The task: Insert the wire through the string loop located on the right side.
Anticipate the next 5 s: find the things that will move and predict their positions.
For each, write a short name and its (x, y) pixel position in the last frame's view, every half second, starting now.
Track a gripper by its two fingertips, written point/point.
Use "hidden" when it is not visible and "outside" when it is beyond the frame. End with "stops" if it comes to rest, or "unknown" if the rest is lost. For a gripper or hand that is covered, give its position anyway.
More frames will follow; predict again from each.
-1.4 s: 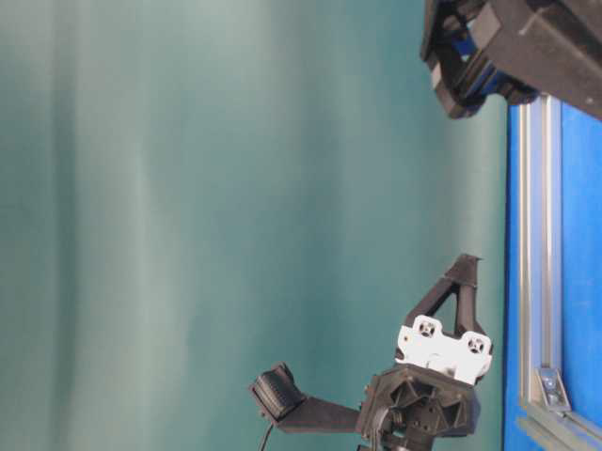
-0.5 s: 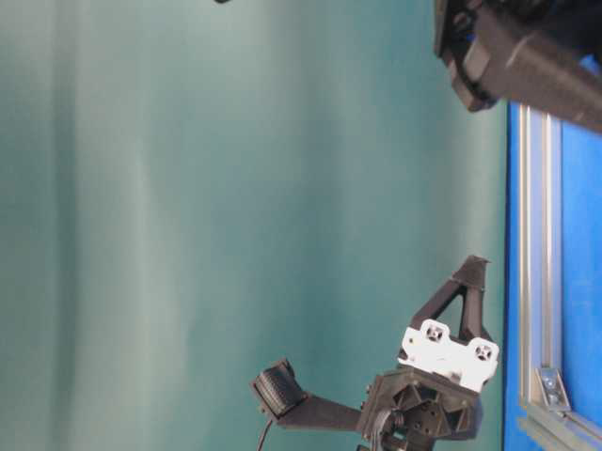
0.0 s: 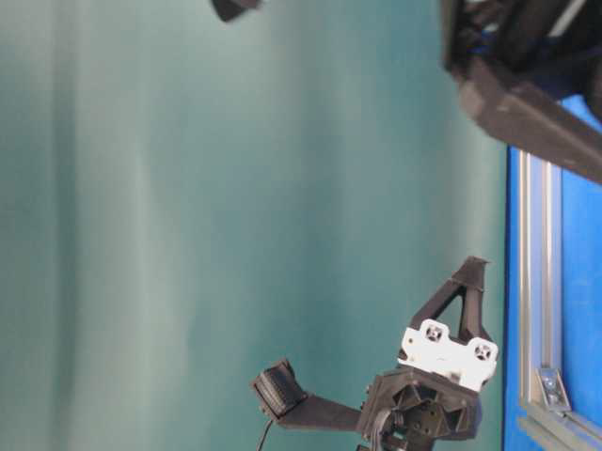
left gripper: (479, 258)/(477, 258) (480, 260)/(478, 260) (482, 261)/(480, 261) (483, 262)/(481, 262) (483, 264)/(481, 264) (487, 266)/(485, 266) (490, 268)/(488, 268) stops

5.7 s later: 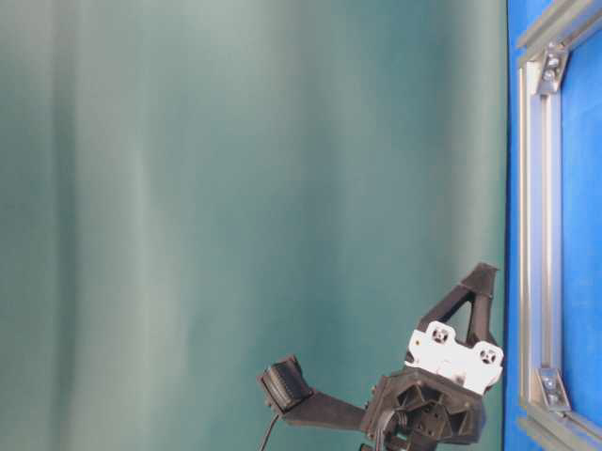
left gripper: (489, 265)/(487, 265) (489, 265)/(487, 265) (489, 265)/(487, 265) (489, 265)/(487, 265) (489, 265)/(487, 265) (489, 265)/(487, 265) (489, 265)/(487, 265) (488, 264)/(486, 264) (487, 260)/(485, 260) (508, 251)/(506, 251) (561, 236)/(558, 236)

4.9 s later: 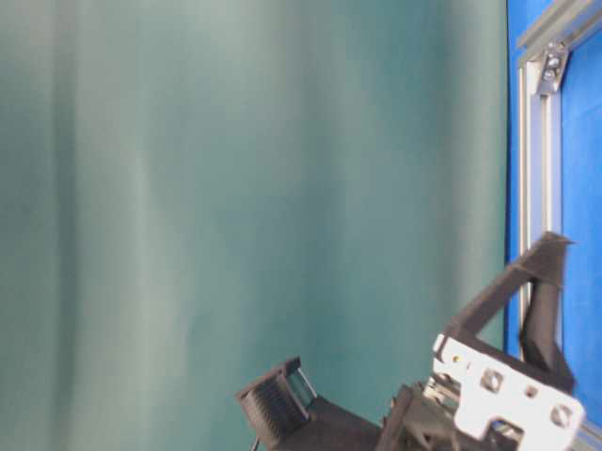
left gripper: (561, 236)/(558, 236) outside outside outside (585, 0)/(583, 0) outside outside outside outside outside outside

